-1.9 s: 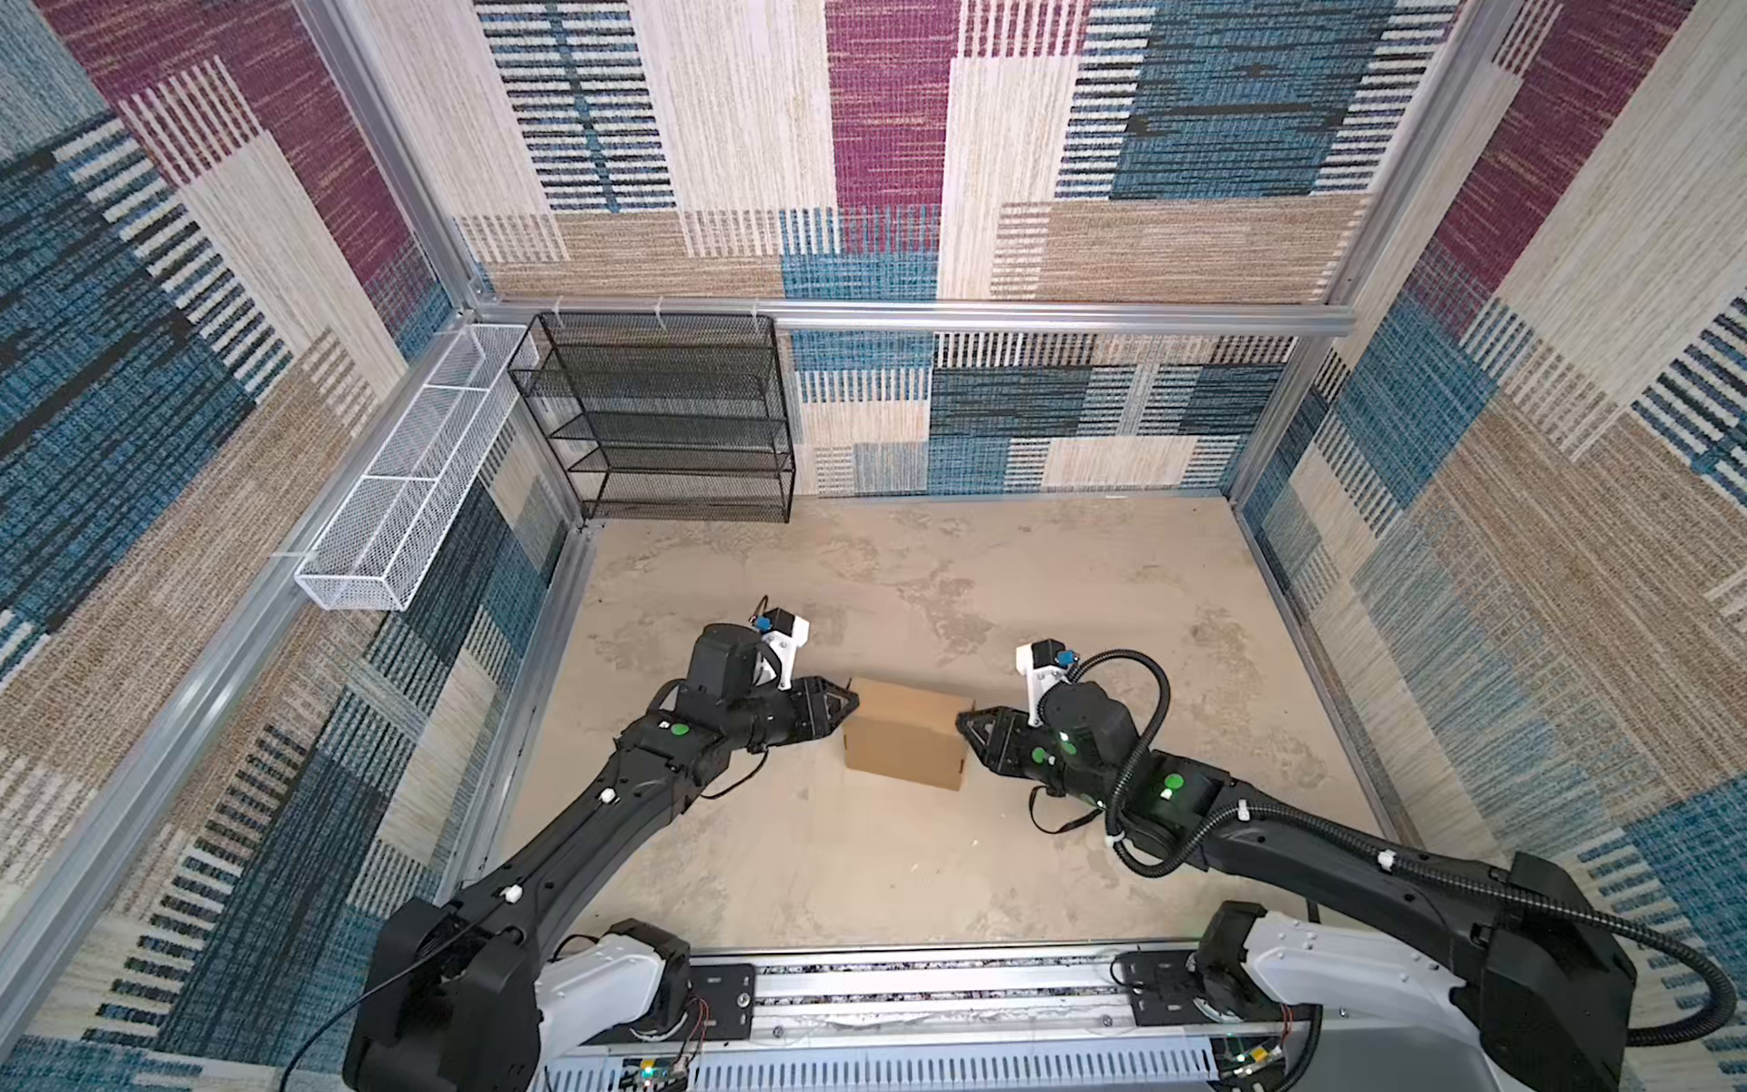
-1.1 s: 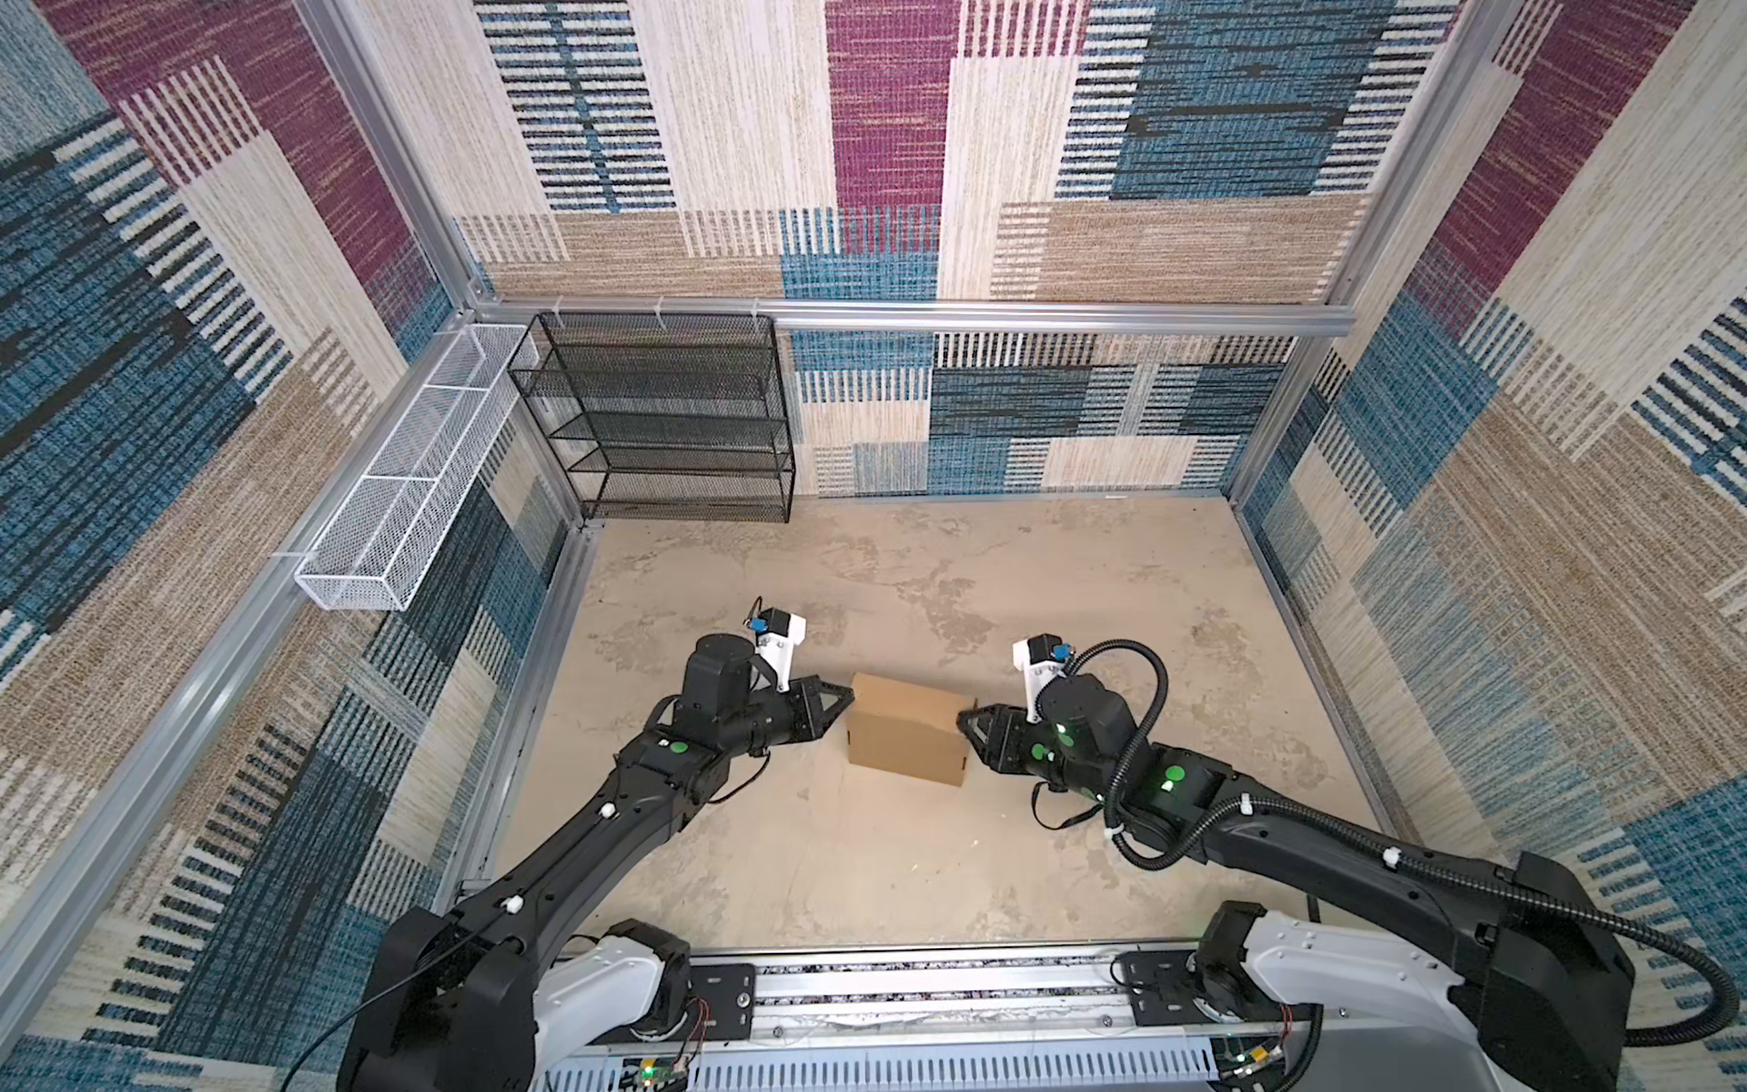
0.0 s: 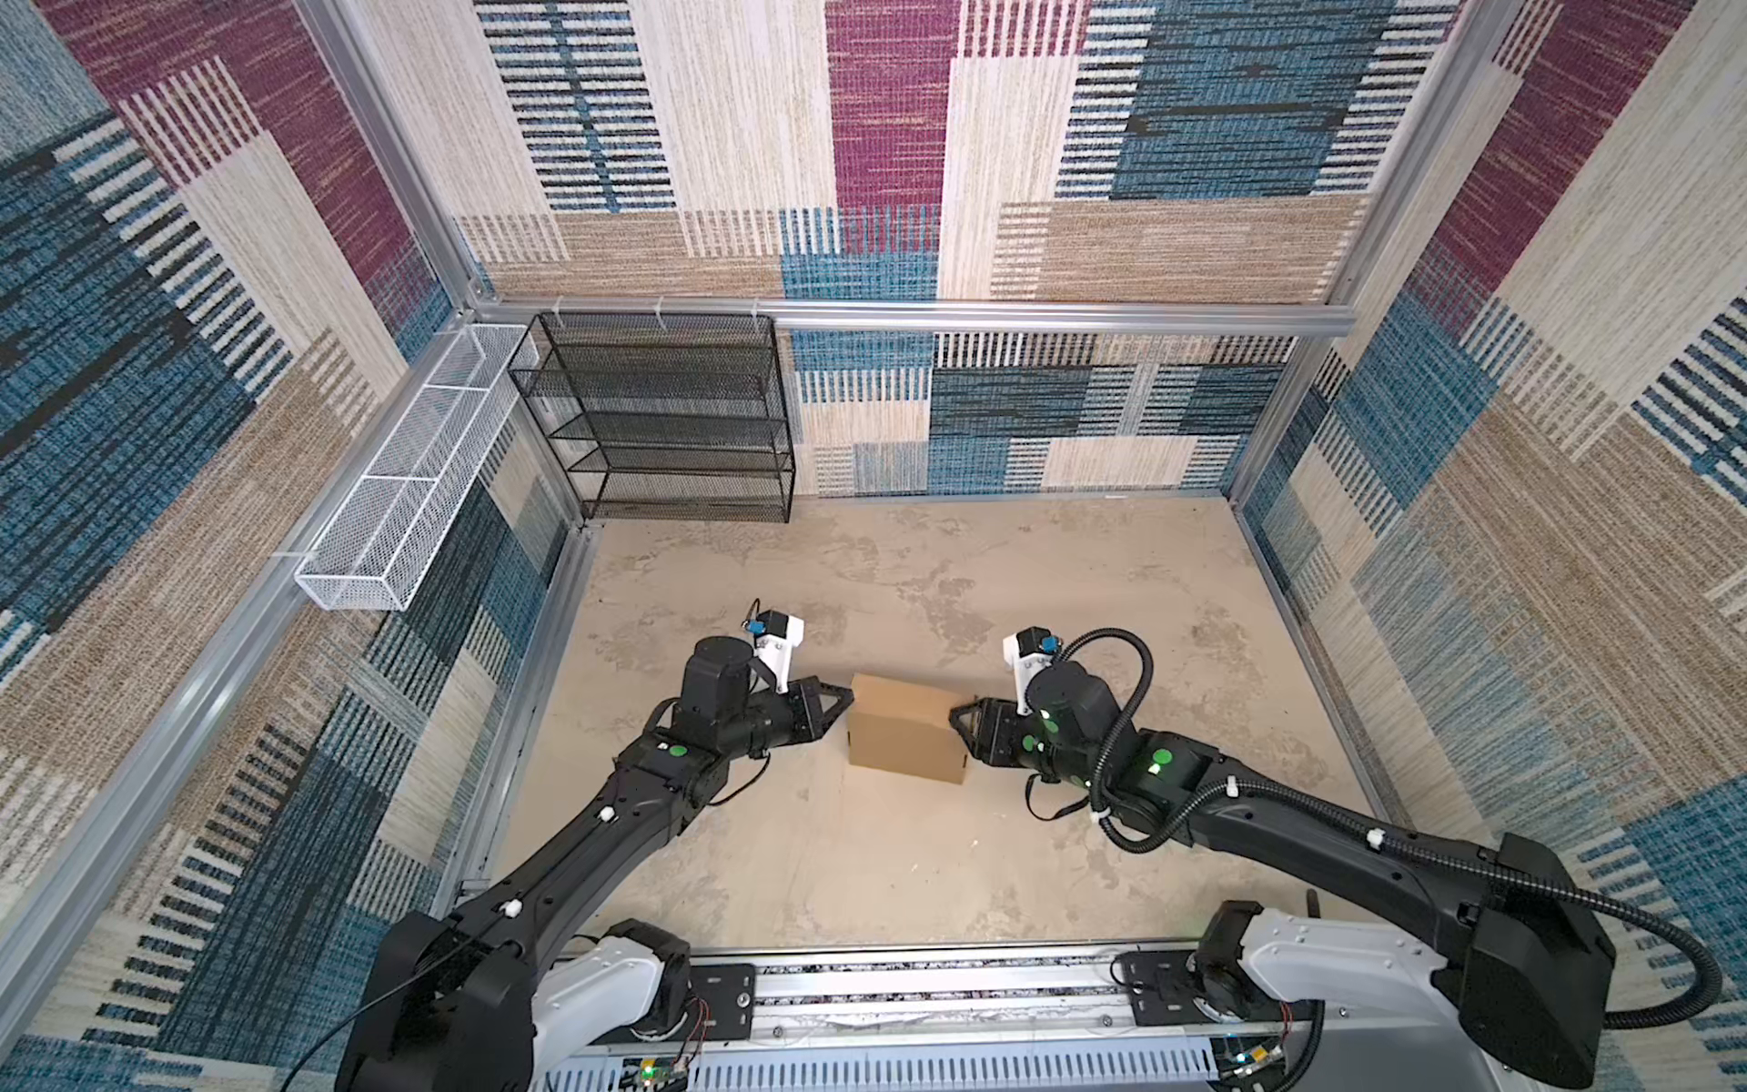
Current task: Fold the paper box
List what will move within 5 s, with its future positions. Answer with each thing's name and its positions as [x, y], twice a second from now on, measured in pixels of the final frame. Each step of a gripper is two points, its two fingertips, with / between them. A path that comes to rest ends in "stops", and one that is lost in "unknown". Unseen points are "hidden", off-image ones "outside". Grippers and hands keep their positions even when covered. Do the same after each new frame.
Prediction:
brown cardboard box: [909, 729] [909, 726] [906, 730] [906, 734] [904, 742] [904, 749] [904, 756] [901, 773] stops
robot's left gripper: [849, 699]/[852, 698] [848, 702]/[850, 701] [846, 712]/[849, 712] [845, 723]/[847, 722] [842, 744]/[845, 743] [842, 753]/[844, 752] [837, 768]/[841, 766] [832, 775]/[842, 772] [801, 773]/[856, 756] [774, 723]/[834, 708] [709, 696]/[773, 674]
robot's right gripper: [952, 716]/[978, 718] [951, 713]/[973, 715] [950, 719]/[970, 718] [947, 729]/[969, 728] [948, 747]/[971, 745] [947, 759]/[972, 756] [947, 772]/[975, 768] [941, 784]/[973, 779] [939, 771]/[983, 763] [954, 712]/[1013, 709] [1003, 670]/[1063, 676]

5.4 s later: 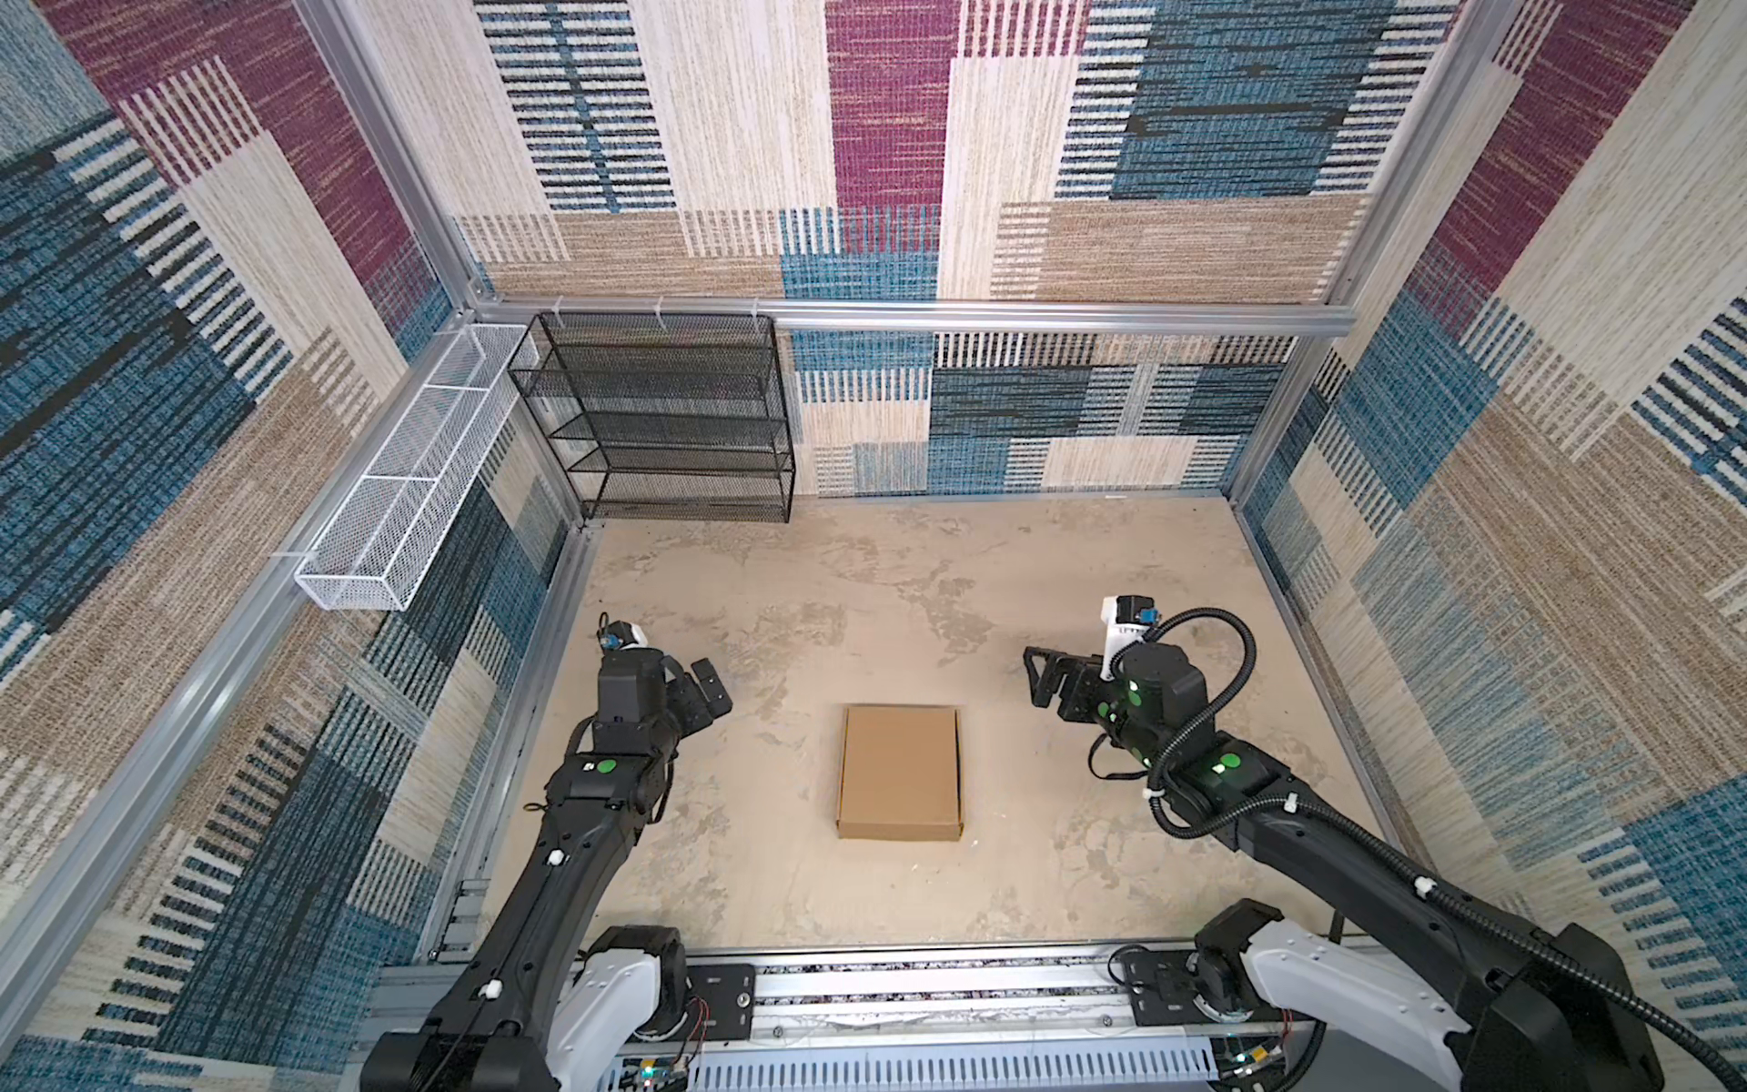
robot's left gripper: [646, 703]/[712, 671] [622, 695]/[691, 667] [627, 677]/[696, 659] [646, 667]/[714, 659] stops
robot's right gripper: [1028, 652]/[1089, 660] [1062, 639]/[1127, 649] [1070, 636]/[1140, 643] [1084, 639]/[1158, 646] [1137, 635]/[1211, 653] [1152, 644]/[1226, 662] [1147, 632]/[1222, 647] [1138, 626]/[1211, 639] stops

